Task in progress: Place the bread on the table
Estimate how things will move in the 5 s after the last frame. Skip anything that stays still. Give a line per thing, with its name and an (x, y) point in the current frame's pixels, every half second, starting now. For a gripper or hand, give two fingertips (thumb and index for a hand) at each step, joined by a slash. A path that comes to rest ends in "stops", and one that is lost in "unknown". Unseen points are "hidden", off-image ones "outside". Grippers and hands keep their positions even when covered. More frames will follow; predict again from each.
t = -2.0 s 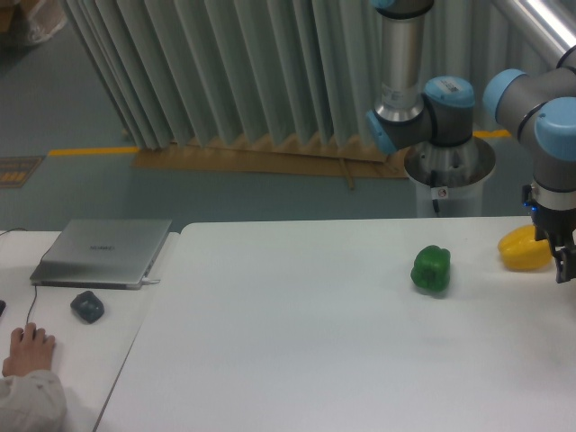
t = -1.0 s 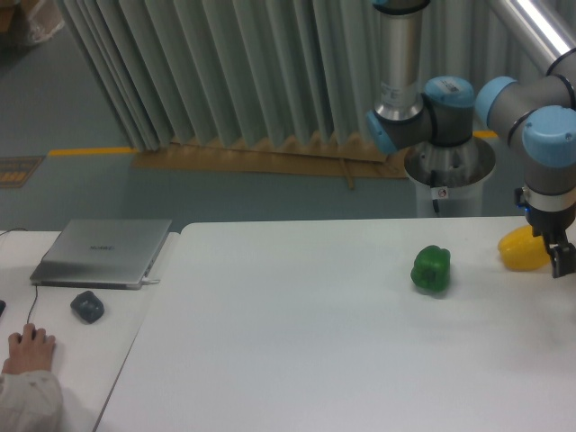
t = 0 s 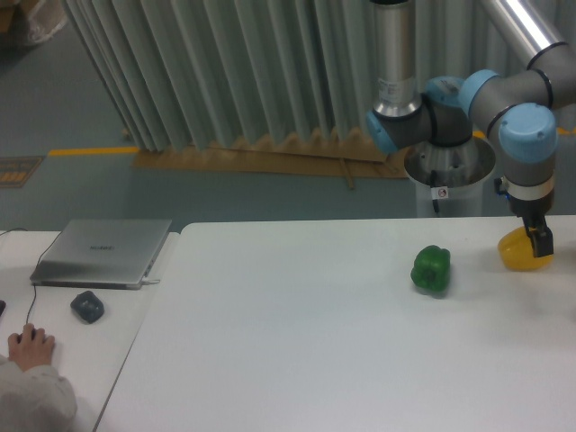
gripper: (539, 251)/(523, 215) (545, 259)/(529, 222) (546, 259)/(530, 222) (546, 259)/(531, 221) (570, 256)/(551, 219) outside/(562, 221) outside outside outside outside outside

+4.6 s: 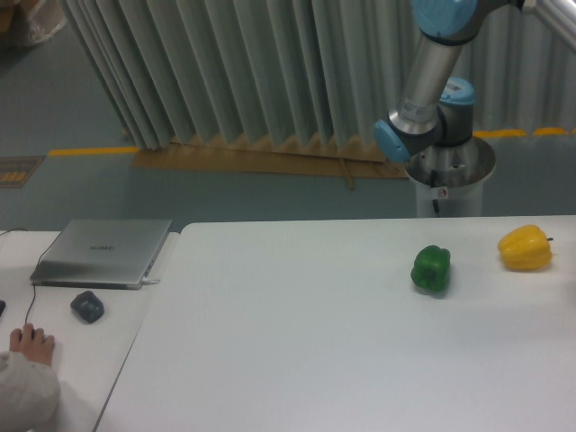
piece of bread: hidden hidden hidden hidden hidden (573, 293) (547, 312) (546, 313) (543, 309) (539, 296) (542, 303)
gripper: outside outside outside outside outside outside (541, 318)/(537, 314) (541, 317)/(537, 313) (556, 329)/(526, 297) (562, 327)/(528, 292) (565, 334)/(531, 299)

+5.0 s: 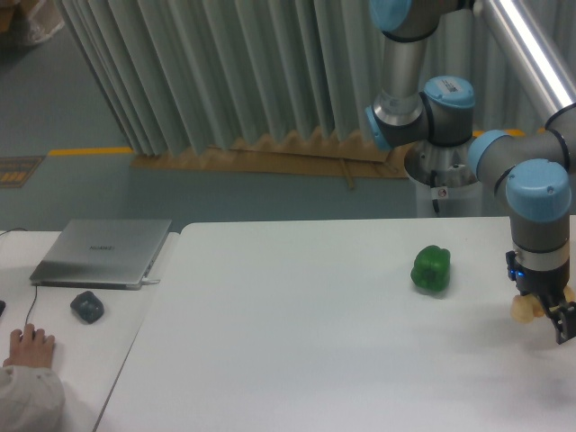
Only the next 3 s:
piece of bread: (542, 303) (543, 301) (543, 301) (544, 300) (545, 300) (542, 305) (511, 329)
human hand: (14, 332)/(29, 325) (11, 335)/(26, 326) (7, 338)/(24, 326) (7, 340)/(23, 327) (8, 340)/(23, 328) (14, 342)/(31, 331) (43, 387)/(59, 370)

